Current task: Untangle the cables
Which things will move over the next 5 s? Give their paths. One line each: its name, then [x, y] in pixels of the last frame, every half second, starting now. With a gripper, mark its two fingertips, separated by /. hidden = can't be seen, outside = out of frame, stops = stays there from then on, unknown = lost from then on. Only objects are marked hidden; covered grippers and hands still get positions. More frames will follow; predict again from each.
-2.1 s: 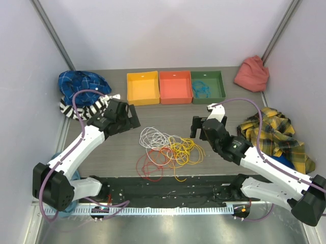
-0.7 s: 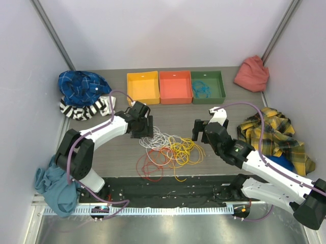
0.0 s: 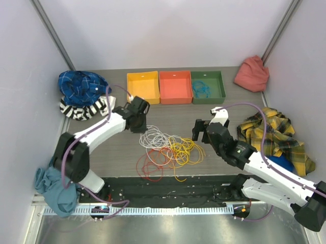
white cable: [153, 137] [153, 137] [153, 138] [153, 138] [153, 138] [154, 138] [152, 130] [153, 93] [159, 106] [147, 122] [132, 130]
white cable: [153, 139] [153, 138] [153, 139] [153, 140] [153, 140] [154, 139] [154, 132] [155, 95] [161, 109] [150, 124] [134, 131]
white cable: [154, 139] [154, 139] [154, 140] [154, 140] [154, 140] [155, 140] [154, 133] [155, 98] [160, 111] [150, 125] [134, 132]
robot's left gripper: [144, 132]/[144, 132] [136, 92]/[138, 92] [139, 130]/[153, 129] [143, 137]/[151, 137] [142, 135]/[154, 135] [148, 135]/[153, 135] [143, 127]/[144, 127] [139, 80]/[139, 80] [152, 106]/[152, 106] [140, 113]/[140, 113] [125, 121]/[133, 121]
robot's right gripper: [194, 130]/[212, 129] [192, 130]/[210, 130] [192, 130]/[211, 130] [192, 130]/[210, 130] [192, 131]/[210, 131] [192, 131]/[210, 131] [192, 131]/[210, 131] [190, 127]/[208, 126] [187, 124]/[203, 123] [180, 130]/[196, 129] [172, 132]/[188, 131]

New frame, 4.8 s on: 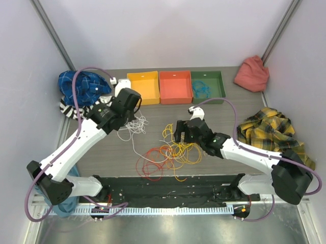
white cable: [132, 125] [132, 140] [131, 140] [129, 141] [129, 141] [128, 141] [128, 141] [128, 141] [129, 140] [127, 137] [140, 103]
white cable: [134, 127] [133, 141] [132, 141] [131, 142] [131, 142] [132, 141] [133, 140] [133, 140] [133, 140] [134, 138] [147, 126]
white cable: [134, 128] [133, 141] [133, 141] [131, 142] [131, 142] [132, 141] [133, 140] [133, 139] [134, 139] [135, 138] [149, 130]
robot's left gripper: [127, 113]/[128, 113] [122, 121]/[135, 120] [107, 126]/[120, 122] [101, 130]/[113, 126] [100, 131]/[112, 126] [112, 131]/[123, 128] [115, 132]/[125, 129] [105, 141]/[116, 136] [113, 142]/[117, 140] [114, 128]/[114, 128] [127, 66]/[127, 66]
robot's right gripper: [175, 134]/[190, 133] [160, 126]/[175, 123] [137, 139]/[147, 133] [126, 140]/[134, 133] [138, 132]/[138, 131] [147, 122]/[153, 119] [156, 125]/[161, 122] [158, 131]/[163, 128] [158, 131]/[163, 129] [157, 132]/[163, 129] [156, 125]/[163, 122]

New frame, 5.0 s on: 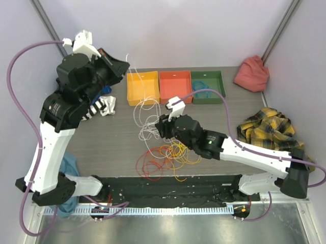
white cable: [142, 99] [151, 73] [146, 94] [146, 85] [149, 82] [152, 79] [153, 71] [178, 66] [172, 64] [161, 69] [156, 81]
white cable: [149, 125] [147, 131] [147, 132] [148, 132] [149, 133] stops
white cable: [150, 129] [149, 133] [149, 134] [150, 134] stops
robot's left gripper: [128, 63]/[128, 63] [139, 55]/[139, 55] [141, 76]/[141, 76] [138, 74]/[138, 74] [143, 90]/[143, 90] [137, 85]/[137, 85] [124, 93]/[135, 90] [124, 107]/[141, 103] [117, 131]/[132, 125] [123, 144]/[136, 137] [125, 149]/[137, 142]
robot's right gripper: [156, 124]/[163, 121] [159, 118]/[173, 112] [156, 122]/[170, 116] [155, 118]/[164, 115] [160, 105]/[161, 105] [158, 42]/[158, 42] [157, 36]/[158, 36] outside outside [168, 13]/[169, 13] [159, 34]/[160, 34]

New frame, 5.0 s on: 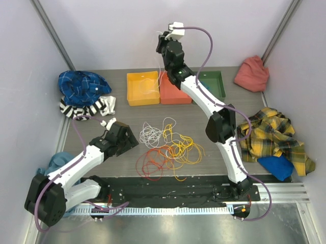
white cable: [155, 83] [159, 83] [145, 83] [143, 85] [142, 88] [144, 90] stops
white cable: [150, 135] [150, 135] [150, 135] [150, 135] [150, 135] [150, 135] [150, 135] [145, 128] [114, 89] [100, 89] [129, 87]
white cable: [152, 136] [152, 136] [152, 136] [152, 136] [152, 136] [152, 136] [152, 136] [151, 135] [145, 128] stops
robot's left gripper: [125, 149]/[137, 142] [127, 151]/[139, 144] [126, 147]/[137, 140] [124, 148]/[136, 140] [129, 140]/[141, 133] [126, 122]/[138, 115] [137, 129]/[148, 126] [141, 119]/[141, 119] [97, 57]/[98, 57] [95, 59]/[95, 59] [115, 46]/[115, 46]
robot's right gripper: [161, 36]/[161, 36] [179, 46]/[179, 46] [146, 54]/[146, 54] [137, 68]/[152, 68] [157, 79]/[175, 80] [165, 106]/[182, 105] [171, 104]/[189, 104] [175, 110]/[193, 110] [178, 110]/[196, 109] [179, 113]/[197, 113] [180, 115]/[197, 115]

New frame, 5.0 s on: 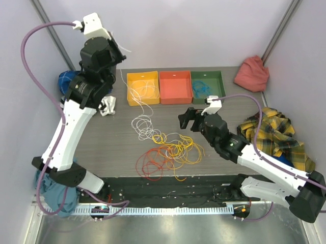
white cable: [132, 86] [132, 80] [144, 83] [143, 87] [144, 93] stops
white cable: [145, 128] [145, 128] [145, 128] [145, 128] [145, 128] [145, 129] [146, 127] [142, 113] [125, 111] [120, 118] [140, 112]
robot's left gripper: [115, 44]/[115, 44] [123, 31]/[123, 31] [130, 44]/[130, 44] [136, 55]/[141, 53] [126, 64]/[142, 58] [127, 113]/[144, 108] [135, 123]/[136, 123] [134, 95]/[134, 95] [94, 88]/[94, 88] [110, 90]/[110, 90] [127, 104]/[127, 104]
robot's right gripper: [180, 116]/[197, 116] [182, 118]/[199, 118] [180, 122]/[197, 121] [181, 123]/[199, 123] [184, 122]/[201, 122] [184, 125]/[202, 125] [185, 126]/[202, 126] [185, 126]/[202, 126] [186, 123]/[204, 124] [187, 124]/[204, 124] [173, 132]/[189, 130]

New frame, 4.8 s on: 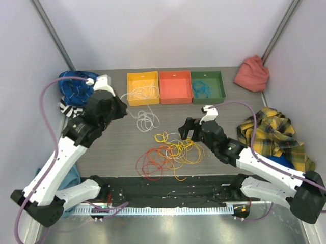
white cable: [143, 113] [136, 113] [135, 120] [137, 121] [154, 109] [162, 121] [156, 126] [154, 126] [153, 125] [153, 123] [139, 132]
robot's left gripper: [125, 104]/[125, 104] [109, 99]/[110, 99] [100, 114]/[100, 114] [95, 114]/[95, 114] [99, 109]/[99, 109] [112, 129]/[117, 128] [109, 122]/[125, 114] [142, 120]/[156, 123] [146, 112]/[156, 116] [147, 108]/[147, 108] [123, 107]/[123, 107]
robot's right gripper: [180, 129]/[196, 128] [157, 136]/[172, 133] [143, 128]/[157, 124] [158, 123]/[159, 123] [191, 98]/[192, 98] [191, 110]/[191, 110] [179, 112]/[180, 112] [171, 102]/[172, 102] [170, 104]/[170, 104] [170, 108]/[171, 108] [169, 115]/[182, 114]

